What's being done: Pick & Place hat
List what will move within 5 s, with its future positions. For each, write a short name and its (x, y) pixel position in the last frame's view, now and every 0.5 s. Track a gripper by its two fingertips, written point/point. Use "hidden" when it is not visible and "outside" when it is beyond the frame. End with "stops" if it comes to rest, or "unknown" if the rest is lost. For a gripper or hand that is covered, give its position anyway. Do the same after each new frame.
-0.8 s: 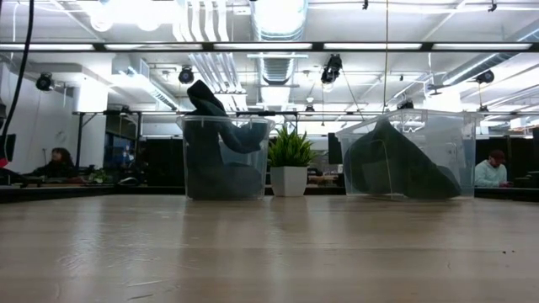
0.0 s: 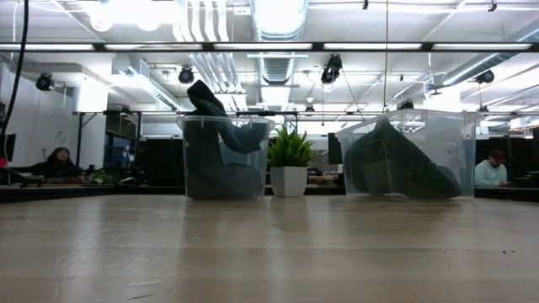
dark grey cloth hat: hidden hidden hidden (405, 49) (413, 77) (405, 98) (404, 109) (404, 121) (402, 134) (402, 140) (402, 140)
robot's right gripper: outside outside outside (415, 20)/(415, 20) (414, 50)/(414, 50) (392, 86)/(392, 86) (391, 102)/(393, 102) (391, 107)/(408, 106) (391, 84)/(414, 86) (352, 21)/(368, 36) outside

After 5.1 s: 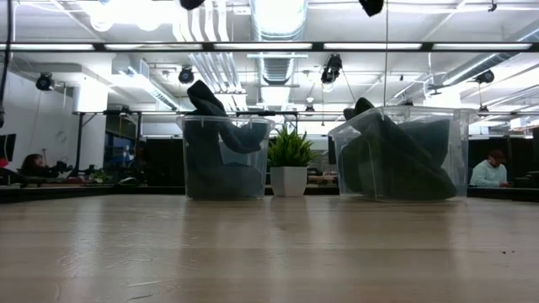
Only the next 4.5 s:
robot's left gripper: outside (196, 25)/(196, 25) (173, 44)/(173, 44) (158, 36)/(158, 36) (138, 16)/(138, 15) (118, 5)/(118, 5) (114, 7)/(114, 7) (116, 19)/(115, 19) (122, 40)/(122, 39) (122, 65)/(122, 64)
robot's right gripper: outside (340, 31)/(340, 31) (365, 61)/(365, 61) (388, 61)/(388, 61) (414, 55)/(414, 55) (426, 45)/(426, 45) (428, 37)/(428, 37) (444, 53)/(444, 53) (448, 64)/(448, 64) (446, 81)/(446, 81)

